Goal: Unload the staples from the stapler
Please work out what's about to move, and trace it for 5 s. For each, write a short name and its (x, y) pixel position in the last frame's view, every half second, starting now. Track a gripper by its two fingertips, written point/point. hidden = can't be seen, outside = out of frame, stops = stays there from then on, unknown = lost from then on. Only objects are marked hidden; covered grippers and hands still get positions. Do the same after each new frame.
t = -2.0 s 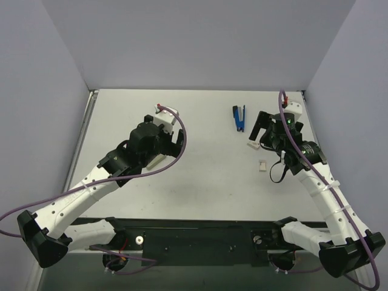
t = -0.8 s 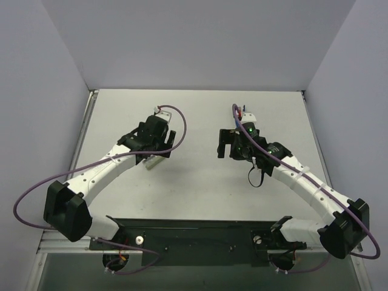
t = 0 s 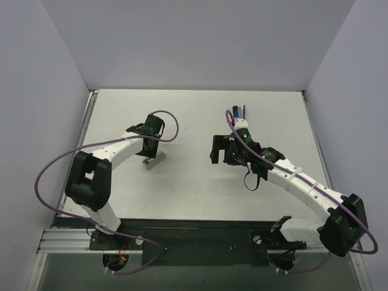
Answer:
beige stapler: (155, 161) (155, 161) (159, 163) (169, 164) (175, 163) (175, 158) (171, 153) (170, 153) (170, 153) (172, 152) (181, 151)
robot's left gripper: (142, 155)/(149, 157) (140, 155)/(142, 155) (146, 162)/(146, 162) (161, 170)/(161, 170) (170, 173)/(170, 173) (188, 163)/(188, 163) (182, 147)/(182, 147) (172, 135)/(175, 135) (149, 146)/(159, 145) (153, 155)/(163, 154) (163, 153)/(173, 153)
robot's right gripper: (211, 156)/(232, 154) (210, 157)/(232, 156) (210, 158)/(231, 156) (211, 158)/(232, 156) (215, 158)/(237, 156) (219, 158)/(242, 157) (220, 158)/(242, 157) (216, 160)/(238, 159) (207, 157)/(229, 156) (202, 155)/(223, 155) (202, 155)/(223, 155)

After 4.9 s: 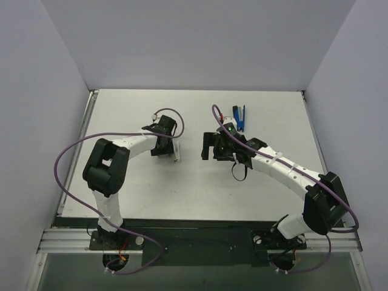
beige stapler: (175, 152) (196, 150) (207, 150) (209, 150) (209, 150) (209, 150) (209, 150) (213, 152) (220, 154) (221, 156) (218, 160)
robot's left gripper: (158, 155)/(168, 154) (179, 151)/(189, 152) (192, 158)/(201, 159) (184, 170)/(194, 170) (185, 170)/(194, 171) (188, 170)/(197, 172) (188, 172)/(197, 174) (189, 172)/(198, 174) (195, 170)/(206, 171) (203, 158)/(214, 158) (208, 156)/(213, 153)
robot's right gripper: (202, 155)/(223, 155) (208, 157)/(230, 158) (220, 152)/(241, 156) (215, 149)/(234, 151) (210, 144)/(224, 143) (210, 142)/(219, 142) (212, 144)/(217, 144) (214, 145)/(216, 145) (223, 145)/(225, 145) (227, 148)/(229, 148) (223, 153)/(226, 152)

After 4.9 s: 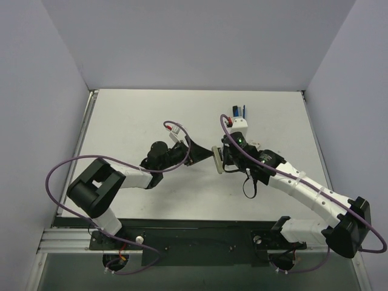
beige stapler: (219, 159) (215, 161) (213, 162) (212, 162) (213, 166) (214, 172) (208, 188) (202, 199) stops
robot's left gripper: (207, 156)/(213, 153) (209, 154)/(213, 151) (209, 153)/(212, 151) (209, 153)/(211, 152) (208, 157)/(211, 156) (212, 163)/(214, 164) (210, 175)/(212, 179) (206, 188)/(207, 193) (206, 188)/(207, 193) (207, 187)/(207, 193) (205, 190)/(205, 196)
robot's right gripper: (223, 152)/(226, 152) (218, 154)/(220, 153) (216, 154)/(219, 154) (216, 154)/(219, 154) (218, 150)/(232, 149) (230, 157)/(244, 152) (220, 176)/(230, 165) (212, 188)/(217, 176) (210, 194)/(213, 183) (208, 193)/(210, 187) (207, 194)/(207, 192)

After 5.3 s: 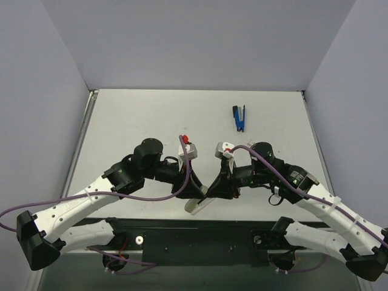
beige stapler: (199, 201) (199, 199) (200, 190) (202, 181) (202, 175) (202, 170) (201, 170) (196, 171) (194, 170) (194, 166) (196, 158)
robot's left gripper: (204, 189)/(205, 195) (201, 185)/(202, 191) (201, 176)/(204, 182) (201, 165)/(205, 170) (203, 160)/(208, 164) (203, 152)/(208, 154) (203, 149)/(209, 150) (201, 146)/(208, 148) (200, 144)/(207, 146) (202, 143)/(208, 144) (202, 140)/(208, 142)
robot's right gripper: (207, 194)/(208, 192) (213, 201)/(213, 198) (215, 187)/(220, 177) (211, 169)/(212, 168) (205, 168)/(206, 168) (203, 169)/(204, 168) (199, 168)/(200, 168) (195, 166)/(196, 166) (194, 166)/(195, 166) (196, 165)/(197, 165) (210, 157)/(211, 157)

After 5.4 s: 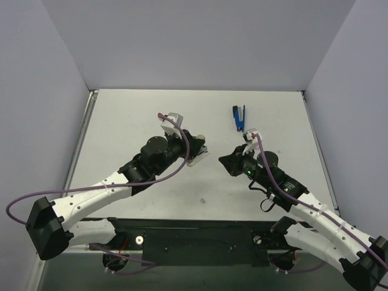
beige stapler: (197, 152) (197, 157) (198, 161) (202, 162) (204, 160) (194, 157) (176, 145) (161, 129) (155, 124) (156, 124) (159, 128)
robot's left gripper: (197, 138)/(204, 140) (198, 144)/(204, 146) (201, 148)/(206, 151) (210, 153)/(213, 158) (212, 149)/(215, 155) (201, 149)/(207, 153) (171, 139)/(178, 139) (159, 120)/(166, 120) (151, 121)/(157, 120) (153, 121)/(158, 120) (157, 126)/(165, 126)
robot's right gripper: (219, 158)/(220, 158) (207, 164)/(208, 163) (203, 162)/(204, 162) (204, 165)/(204, 164) (202, 167)/(203, 165) (213, 162)/(214, 161) (217, 164)/(218, 164) (216, 167)/(217, 167) (216, 168)/(217, 167) (215, 167)/(217, 167) (212, 165)/(222, 163)

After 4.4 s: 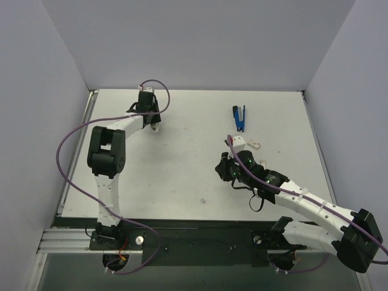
beige stapler: (155, 123) (159, 128) stops
blue stapler: (239, 118) (239, 118) (239, 118) (239, 118) (239, 118) (240, 118) (240, 118) (240, 118) (237, 122) (234, 126) (233, 133)
robot's left gripper: (153, 120)/(158, 120) (155, 125)/(162, 124) (163, 124)/(172, 125) (166, 129)/(176, 130) (187, 157)/(196, 160) (199, 166)/(207, 169) (200, 167)/(208, 171) (201, 168)/(208, 171) (201, 168)/(208, 171) (202, 165)/(210, 168) (201, 162)/(209, 165)
robot's right gripper: (215, 168)/(217, 168) (211, 166)/(221, 164) (221, 146)/(235, 146) (230, 125)/(244, 129) (236, 114)/(248, 117) (242, 112)/(253, 116) (243, 114)/(250, 117) (244, 116)/(246, 117) (244, 118)/(245, 118) (241, 126)/(243, 126) (237, 132)/(239, 133)

